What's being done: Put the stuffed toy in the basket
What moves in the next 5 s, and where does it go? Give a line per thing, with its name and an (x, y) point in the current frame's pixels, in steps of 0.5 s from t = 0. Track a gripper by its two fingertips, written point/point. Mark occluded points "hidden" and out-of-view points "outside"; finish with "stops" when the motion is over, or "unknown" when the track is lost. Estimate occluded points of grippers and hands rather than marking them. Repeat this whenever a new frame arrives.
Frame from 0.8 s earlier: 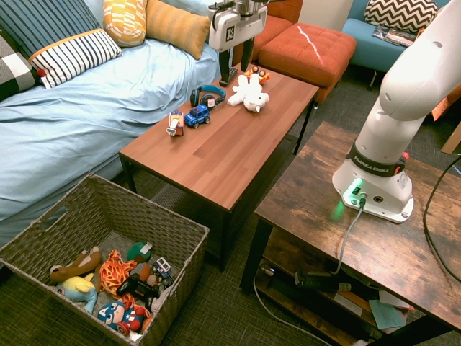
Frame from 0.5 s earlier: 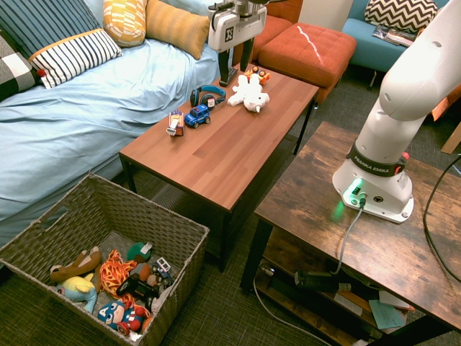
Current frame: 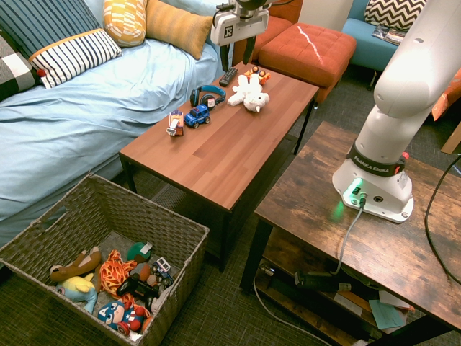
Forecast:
white stuffed unicorn: (249, 94) (249, 94) (249, 94) (249, 94) (249, 94) (249, 90) (238, 65) (206, 39) (158, 53) (110, 67) (91, 97)
gripper: (243, 65)/(225, 71) (254, 67)/(236, 72) (259, 90)/(242, 93) (263, 99)/(246, 102) (262, 101)/(246, 103) (257, 101)/(249, 102) (246, 80)/(243, 80) (217, 35)/(213, 34) (183, 31)/(179, 31) (124, 59)/(120, 60) (84, 112)/(80, 114)

